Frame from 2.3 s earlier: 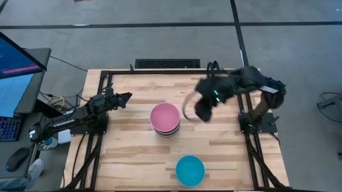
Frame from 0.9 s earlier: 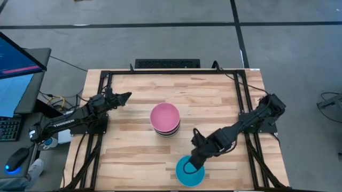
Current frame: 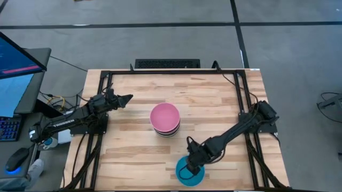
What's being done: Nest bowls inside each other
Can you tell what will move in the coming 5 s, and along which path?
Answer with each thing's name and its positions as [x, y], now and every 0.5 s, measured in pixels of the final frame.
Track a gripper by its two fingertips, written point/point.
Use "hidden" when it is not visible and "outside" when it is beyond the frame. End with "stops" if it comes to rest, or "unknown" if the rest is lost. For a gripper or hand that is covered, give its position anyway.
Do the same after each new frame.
blue bowl: [190, 171] [188, 151] [175, 131] [165, 115] [166, 118] [162, 117] [161, 115] [165, 115] [165, 115] [165, 115] [167, 111]
robot's right gripper: [198, 162]/[198, 161] [196, 142]/[197, 141] [181, 105]/[181, 104] [175, 108]/[175, 108] [176, 109]/[178, 108] [164, 102]/[165, 101] [172, 105]/[173, 104] [167, 112]/[169, 111] [163, 122]/[167, 116] [161, 138]/[165, 129] [166, 127]/[170, 119]

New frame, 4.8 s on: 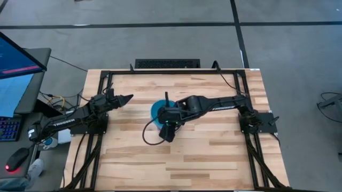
blue bowl: [165, 114] [170, 109] [177, 106] [176, 106] [172, 104] [169, 102] [171, 103] [173, 98] [174, 99] [174, 100] [174, 102]
pink-topped bowl stack: [167, 117] [171, 113] [176, 110] [175, 110] stops
robot's right gripper: [164, 129]/[168, 121] [171, 123]/[172, 121] [172, 120]/[172, 119] [169, 122]/[170, 121] [164, 121]/[164, 120] [164, 117]/[164, 116] [167, 118]/[167, 118] [173, 114]/[173, 113] [178, 116]/[178, 116] [180, 112]/[179, 112] [180, 116]/[179, 114]

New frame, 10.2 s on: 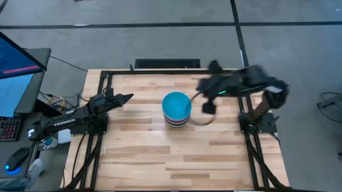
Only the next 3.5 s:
robot's left gripper: [132, 95]/[133, 94] [77, 86]/[72, 91] [85, 89]/[79, 94] [101, 84]/[98, 89] [110, 75]/[109, 78] [120, 82]/[121, 86] [129, 89]/[130, 93] [130, 91]/[132, 94]
robot's right gripper: [195, 90]/[196, 89] [245, 85]/[245, 84] [264, 111]/[263, 110] [250, 113]/[249, 111] [229, 108]/[229, 107] [219, 104]/[219, 103] [218, 107]/[218, 106] [216, 108]/[216, 107]

